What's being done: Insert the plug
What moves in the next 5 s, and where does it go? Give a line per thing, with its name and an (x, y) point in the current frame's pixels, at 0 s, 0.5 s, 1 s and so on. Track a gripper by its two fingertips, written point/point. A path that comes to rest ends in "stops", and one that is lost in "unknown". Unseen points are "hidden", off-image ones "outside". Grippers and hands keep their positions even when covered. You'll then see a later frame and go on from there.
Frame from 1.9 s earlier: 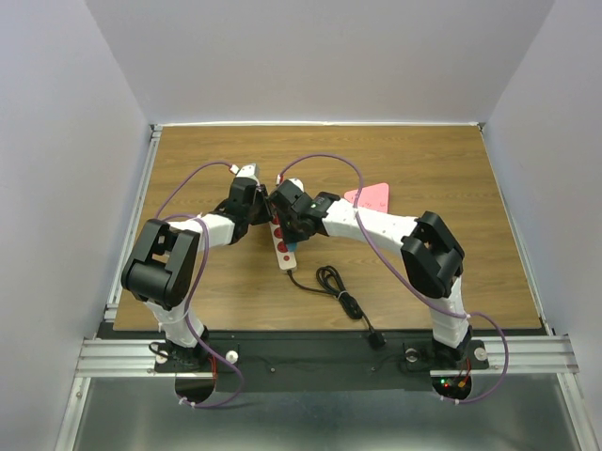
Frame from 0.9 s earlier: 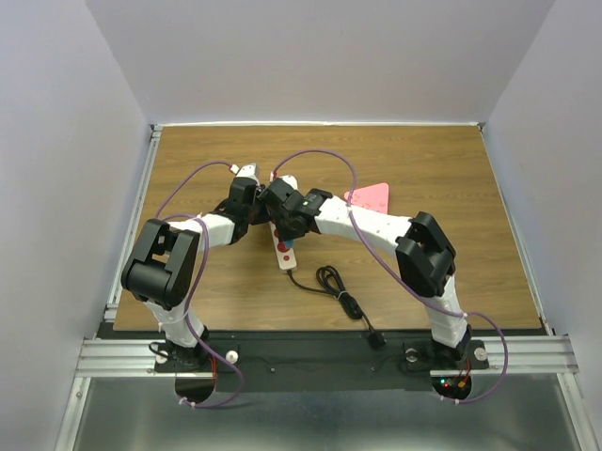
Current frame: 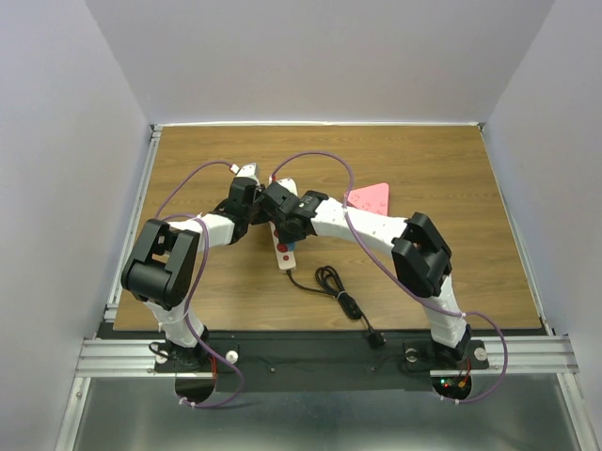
robot's left gripper: (268, 212)/(275, 211) (268, 212)/(274, 211) (269, 212)/(275, 211) (270, 212)/(275, 211) (270, 212)/(275, 211) (270, 212)/(275, 211) (270, 212)/(275, 211) (270, 211)/(275, 210) (257, 211)/(279, 207) (282, 195)/(310, 201) (337, 215)/(357, 234)
robot's right gripper: (288, 238)/(293, 236) (286, 238)/(291, 237) (284, 240)/(288, 239) (283, 241)/(288, 240) (282, 242)/(286, 241) (282, 244)/(286, 243) (281, 243)/(286, 242) (276, 230)/(299, 224) (330, 204)/(358, 203) (360, 227)/(385, 230) (384, 195)/(406, 202)

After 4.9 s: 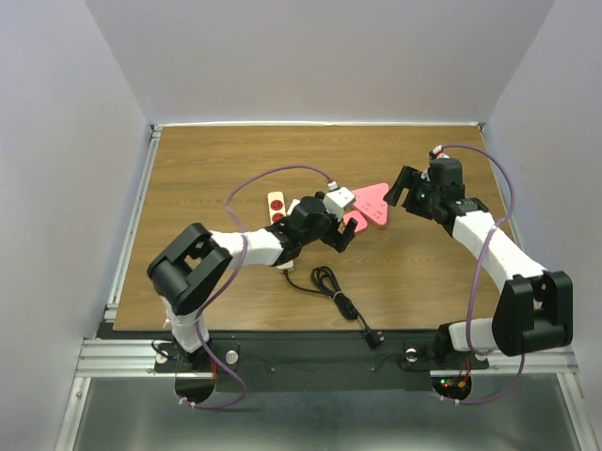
robot's left gripper: (333, 216)/(353, 234) (344, 213)/(362, 233) (344, 218)/(360, 238) (348, 215)/(363, 235) (347, 218)/(360, 235) (337, 216)/(352, 233) (341, 217)/(356, 235) (345, 219)/(360, 239) (348, 222)/(362, 241) (345, 222)/(360, 241) (325, 207)/(348, 229)
robot's right gripper: (384, 198)/(407, 206) (381, 191)/(402, 198) (382, 190)/(403, 196) (382, 195)/(402, 201) (383, 194)/(404, 200) (379, 200)/(396, 206) (368, 215)/(379, 219) (356, 223)/(366, 227) (351, 230)/(356, 232) (350, 228)/(352, 228) (350, 212)/(352, 213)

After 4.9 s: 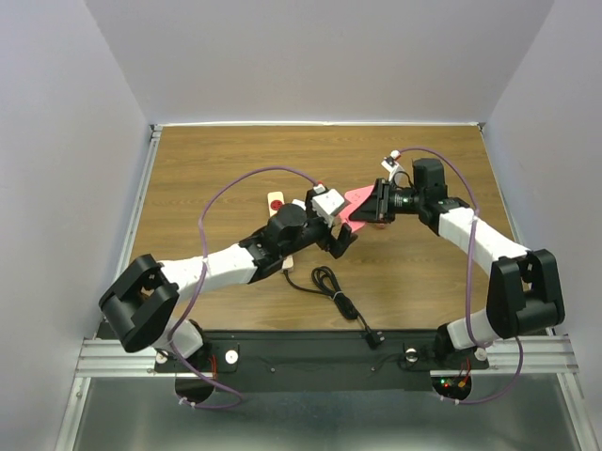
white power strip with red sockets: (281, 231) (281, 231) (281, 231) (281, 231) (278, 238) (276, 248) stops
blue plug: hidden hidden (286, 240) (287, 240) (285, 246) (285, 257) stops
pink plug: (353, 218) (337, 199) (325, 192) (322, 197) (311, 204) (293, 210) (281, 212) (276, 213) (273, 214) stops
robot's left gripper: (335, 212)/(356, 235) (276, 190)/(305, 195) (259, 187)/(285, 184) (267, 192)/(280, 191) (263, 198)/(277, 196) (259, 210)/(272, 206) (244, 215)/(268, 207) (221, 203)/(246, 190) stops
robot's right gripper: (349, 216)/(351, 217) (350, 203)/(353, 204) (320, 190)/(323, 190) (319, 195)/(322, 195) (309, 210)/(312, 210) (284, 200)/(287, 199) (279, 206)/(284, 205) (271, 212)/(275, 211) stops

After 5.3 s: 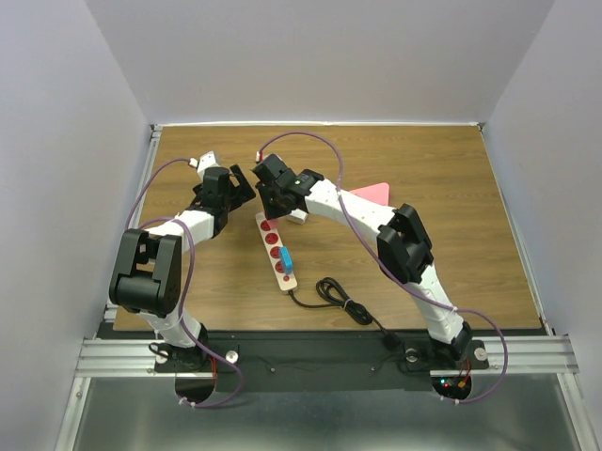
robot's left gripper: (225, 201)/(249, 189) (225, 201)/(250, 189) (225, 201)/(250, 189) (225, 201)/(250, 189) (225, 203)/(250, 191) (225, 203)/(250, 191) (223, 203)/(248, 191) (223, 203)/(247, 191) (221, 204)/(246, 193) (253, 181)/(283, 179) (293, 188)/(320, 194)
robot's right gripper: (270, 214)/(274, 213) (269, 215)/(273, 213) (271, 215)/(275, 213) (271, 215)/(275, 214) (271, 218)/(275, 216) (269, 219)/(273, 217) (269, 221)/(282, 216) (261, 208)/(283, 201) (299, 193)/(327, 189) (348, 200)/(376, 203) (370, 197)/(397, 202)

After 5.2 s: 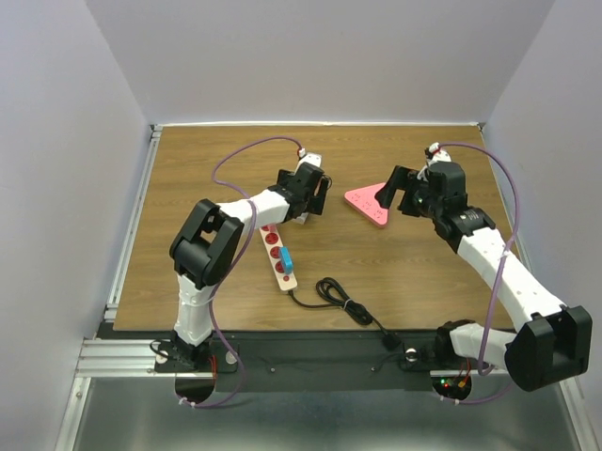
white cube adapter: (299, 211) (300, 213) (312, 213) (338, 204) hidden hidden hidden (373, 182) (377, 191) (387, 216) (401, 225)
robot's left gripper: (287, 198)/(314, 205) (288, 206)/(306, 210) (307, 211)/(324, 212) (336, 196)/(350, 189) (343, 202)/(356, 192) (342, 203)/(352, 190) (337, 204)/(351, 187) (287, 170)/(304, 154) (286, 171)/(308, 167) (322, 173)/(343, 175) (344, 182)/(366, 186)
robot's right gripper: (377, 194)/(404, 200) (379, 197)/(406, 203) (373, 203)/(396, 207) (345, 212)/(368, 211) (340, 204)/(364, 203) (341, 200)/(353, 199) (342, 198)/(352, 197) (369, 179)/(380, 178) (365, 201)/(373, 202) (380, 222)/(390, 223) (393, 229)/(403, 232)

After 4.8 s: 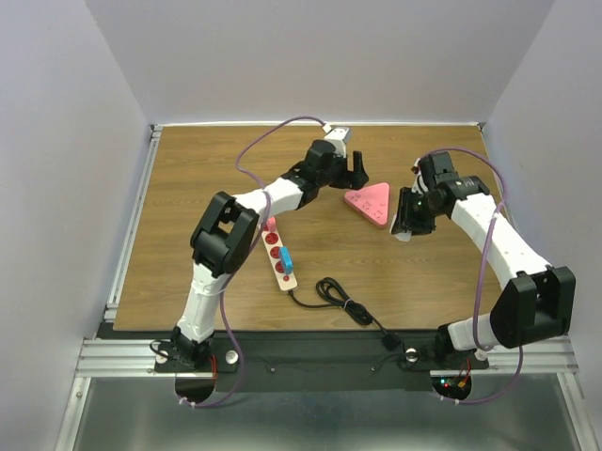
white cube adapter: (402, 227) (404, 224) (412, 221) (411, 210) (404, 202) (384, 200) (366, 202) (369, 201) (379, 207) (377, 222) (372, 228)
pink triangular socket block: (371, 202) (372, 203) (378, 206) (380, 208) (377, 208) (363, 214) (347, 223) (345, 228) stops
robot's left gripper: (344, 174)/(366, 178) (347, 188)/(368, 192) (348, 207)/(368, 211) (352, 227)/(370, 231) (340, 196)/(360, 199) (340, 201)/(361, 204) (324, 227)/(344, 229) (324, 237)/(344, 238) (320, 196)/(342, 197) (322, 209)/(343, 211) (320, 218)/(339, 219)
robot's right gripper: (393, 232)/(403, 233) (395, 224)/(405, 226) (410, 223)/(420, 226) (409, 208)/(419, 210) (404, 204)/(414, 206) (383, 200)/(392, 201) (353, 207)/(362, 207) (368, 196)/(377, 195) (375, 218)/(384, 215) (368, 237)/(376, 233) (364, 238)/(373, 234)

